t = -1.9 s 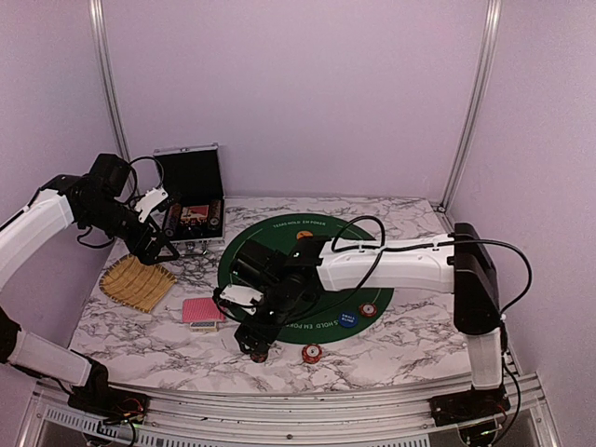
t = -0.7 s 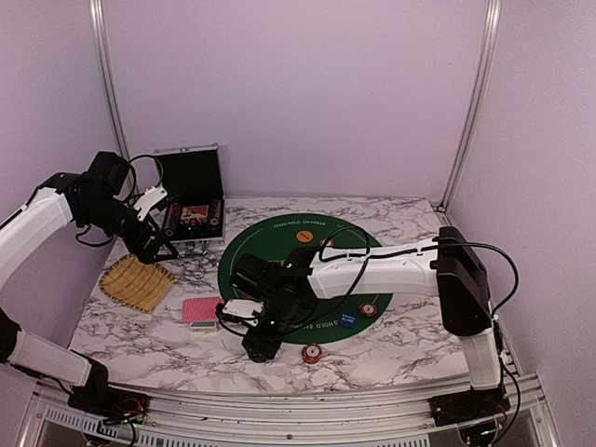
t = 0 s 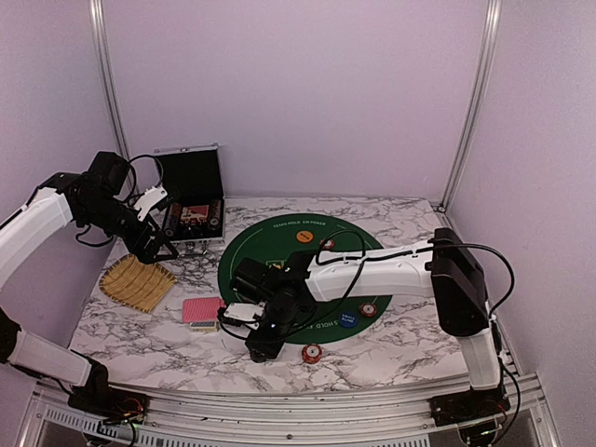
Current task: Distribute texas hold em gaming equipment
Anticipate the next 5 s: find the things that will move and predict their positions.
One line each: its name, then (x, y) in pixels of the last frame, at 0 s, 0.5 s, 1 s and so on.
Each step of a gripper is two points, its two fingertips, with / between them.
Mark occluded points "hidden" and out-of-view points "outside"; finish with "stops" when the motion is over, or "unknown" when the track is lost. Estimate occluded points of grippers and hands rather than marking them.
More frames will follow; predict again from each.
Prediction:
black poker chip stack: (259, 350) (259, 350) (267, 332) (304, 266) (339, 233) (341, 238) (342, 243) (343, 245) hidden (343, 245) (343, 245)
robot's right gripper: (256, 359)/(263, 345) (257, 358)/(263, 346) (260, 347)/(267, 335) (303, 260)/(315, 253) (339, 241)/(350, 237) (341, 248)/(352, 244) (338, 247)/(351, 242) (329, 234)/(347, 227) (266, 325)/(282, 301) (258, 355)/(268, 331) (254, 363)/(262, 340)

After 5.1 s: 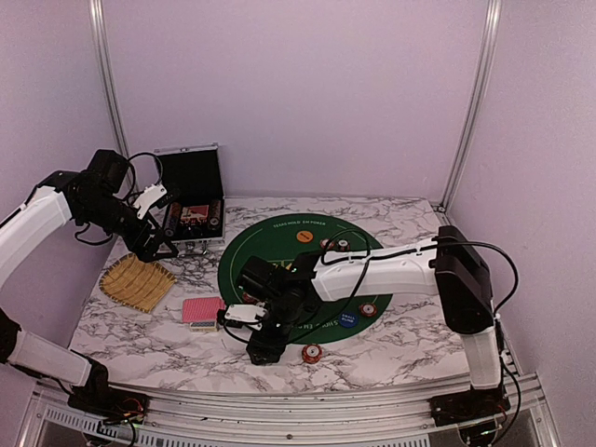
black poker chip stack: hidden hidden (259, 352) (257, 341) (268, 319) (274, 314) (273, 318) (273, 318) hidden hidden hidden
robot's right gripper: (254, 364)/(262, 341) (254, 362)/(261, 343) (256, 359)/(260, 346) (254, 350)/(259, 336) (266, 315)/(273, 304) (269, 323)/(277, 313) (267, 325)/(278, 310) (253, 319)/(266, 298) (250, 358)/(259, 335) (253, 364)/(261, 342) (254, 363)/(261, 346)

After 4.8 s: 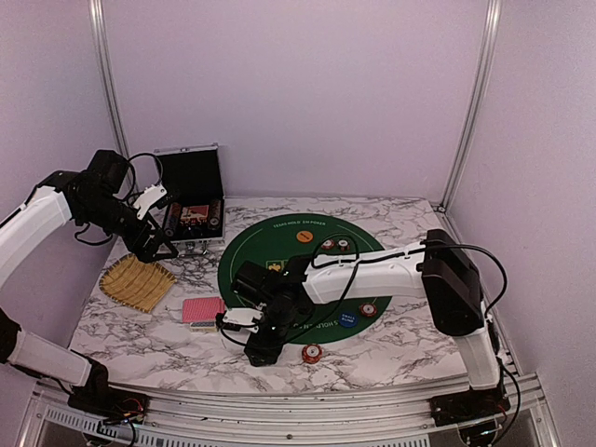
black poker chip stack: hidden hidden hidden hidden (263, 347) (321, 322) stops
robot's left gripper: (160, 232)/(177, 255) (160, 232)/(177, 255) (160, 232)/(177, 255) (160, 232)/(177, 254) (160, 230)/(177, 253) (161, 230)/(176, 253) (161, 233)/(176, 257) (160, 238)/(174, 263) (162, 255)/(173, 281) (173, 287)/(175, 316) (177, 294)/(176, 324)
robot's right gripper: (254, 365)/(262, 344) (255, 361)/(260, 346) (256, 361)/(261, 347) (256, 360)/(261, 347) (261, 351)/(266, 338) (318, 328)/(327, 318) (318, 327)/(327, 318) (317, 329)/(332, 315) (293, 281)/(320, 263) (261, 280)/(288, 272) (245, 292)/(251, 289)

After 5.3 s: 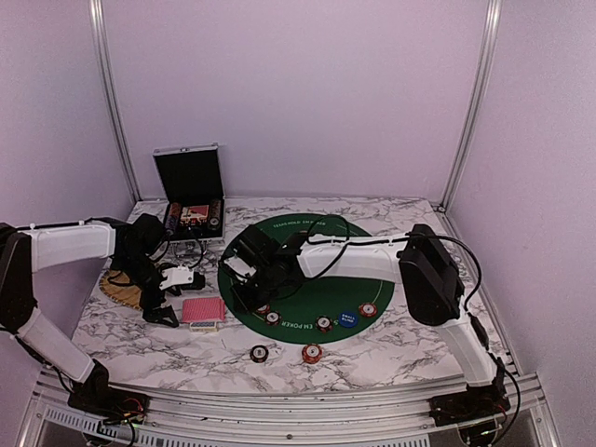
robot's left gripper: (179, 294)/(176, 325) (173, 294)/(172, 325) (172, 295)/(172, 326) (169, 293)/(170, 324) (175, 299)/(175, 329) (183, 296)/(181, 327) (186, 300)/(184, 330) stops
robot's right gripper: (236, 310)/(240, 308) (233, 310)/(235, 309) (228, 311)/(230, 310) (224, 313)/(226, 312) (224, 316)/(232, 311) (240, 319)/(249, 314) (245, 319)/(256, 314) (252, 318)/(263, 313) (254, 315)/(265, 311) (253, 309)/(263, 306) (252, 308)/(262, 306)

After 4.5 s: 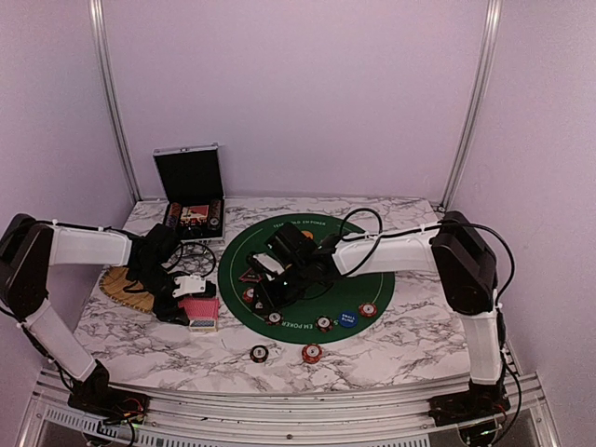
robot's right gripper: (253, 309)/(263, 306) (252, 308)/(262, 306) (232, 295)/(241, 294) (235, 307)/(241, 306) (233, 309)/(235, 309) (222, 313)/(223, 313) (231, 317)/(233, 317) (234, 317)/(237, 316) (233, 317)/(236, 317) (223, 314)/(225, 313) (225, 315)/(225, 315)

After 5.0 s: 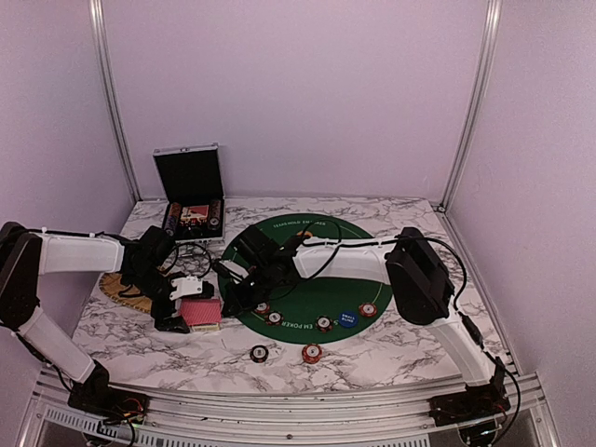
red-backed card deck: (199, 313) (199, 312) (199, 311) (200, 310) (201, 310) (201, 310) (201, 309) (201, 308) (203, 301) (204, 293) (209, 282)
robot's left gripper: (189, 299)/(188, 332) (191, 298)/(190, 329) (190, 299)/(188, 328) (190, 301)/(188, 326) (192, 302)/(190, 327) (192, 304)/(190, 325) (192, 304)/(191, 325) (191, 303)/(191, 324) (192, 300)/(191, 322) (196, 288)/(196, 309) (200, 280)/(200, 301)
robot's right gripper: (224, 315)/(225, 315) (222, 313)/(222, 313) (232, 320)/(233, 320) (232, 319)/(233, 319) (229, 316)/(229, 316) (234, 320)/(235, 320) (239, 317)/(239, 317) (241, 316)/(241, 316) (237, 310)/(249, 310) (228, 291)/(242, 295) (226, 280)/(238, 288)

